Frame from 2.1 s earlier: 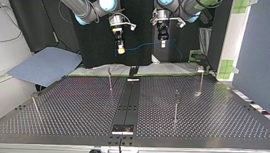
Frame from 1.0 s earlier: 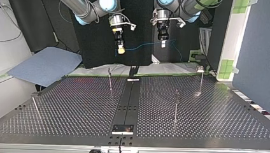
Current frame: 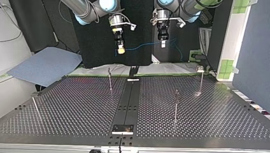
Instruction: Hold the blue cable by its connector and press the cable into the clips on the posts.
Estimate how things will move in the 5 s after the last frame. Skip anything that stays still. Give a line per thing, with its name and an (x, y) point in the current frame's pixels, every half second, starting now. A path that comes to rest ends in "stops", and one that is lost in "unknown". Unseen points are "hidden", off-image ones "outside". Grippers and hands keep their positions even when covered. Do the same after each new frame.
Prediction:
robot's left gripper: (163, 47) (163, 47) (163, 47) (163, 47) (163, 47) (163, 47) (163, 47) (163, 47) (163, 47) (162, 44) (163, 37)
robot's right gripper: (122, 50) (122, 50) (122, 50) (122, 50) (122, 50) (122, 50) (122, 50) (122, 50) (128, 44) stops

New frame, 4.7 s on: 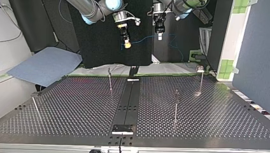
blue cable: (161, 40) (162, 38) (162, 40) (163, 42) (166, 49) (169, 56) (171, 62) (171, 67) (169, 73) (171, 77) (172, 81)
robot's left gripper: (160, 39) (163, 36) (163, 36) (167, 42) (173, 50) (183, 62) (183, 66) (186, 72) (182, 79) (182, 83) (184, 86)
robot's right gripper: (128, 44) (127, 45) (126, 49) (129, 52) (129, 58) (132, 64) (135, 70) (132, 73) (130, 79) (131, 84) (135, 87)

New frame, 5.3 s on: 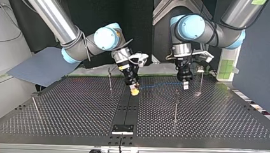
blue cable: (173, 83) (174, 87) (175, 88) (176, 89) (176, 90) (176, 92) stops
robot's left gripper: (186, 88) (187, 92) (188, 95) (190, 100) (192, 106) (191, 108) (191, 112) (193, 111) (197, 107) (189, 101) (187, 88)
robot's right gripper: (136, 89) (137, 92) (137, 92) (137, 93) (137, 96) (136, 99) (133, 103) stops

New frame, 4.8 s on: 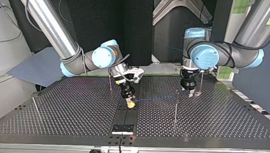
robot's left gripper: (188, 93) (187, 88) (182, 86) (180, 85) (178, 86) (169, 88) (164, 96) (164, 97) (165, 97) (165, 105) (166, 107)
robot's right gripper: (132, 102) (133, 102) (133, 101) (132, 101) (132, 101) (129, 102) (126, 103) stops

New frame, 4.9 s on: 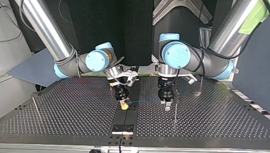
blue cable: (174, 94) (174, 96) (173, 96) (171, 93) (167, 89) (164, 85) (161, 82) (160, 81) (160, 80) (159, 78) (158, 76)
robot's left gripper: (166, 106) (168, 109) (166, 109) (157, 101) (144, 88) (133, 79) (131, 74) (128, 72) (126, 70) (126, 66) (124, 63)
robot's right gripper: (126, 103) (125, 104) (126, 103) (123, 98) (115, 90) (109, 83) (102, 78) (100, 71) (101, 61) stops

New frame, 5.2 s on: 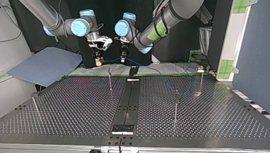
blue cable: (158, 75) (157, 77) (157, 78) (156, 78) (156, 80) (156, 79) (156, 79) (156, 79) (156, 80) (156, 82) (156, 83)
robot's left gripper: (123, 61) (119, 62) (115, 63) (114, 64) (112, 68) (116, 65) (116, 67) (115, 69) (117, 71) (117, 74) (118, 77)
robot's right gripper: (100, 61) (98, 61) (96, 61) (95, 65) (94, 66) (93, 67) (93, 67) (92, 67) (93, 67) (92, 70) (91, 72)

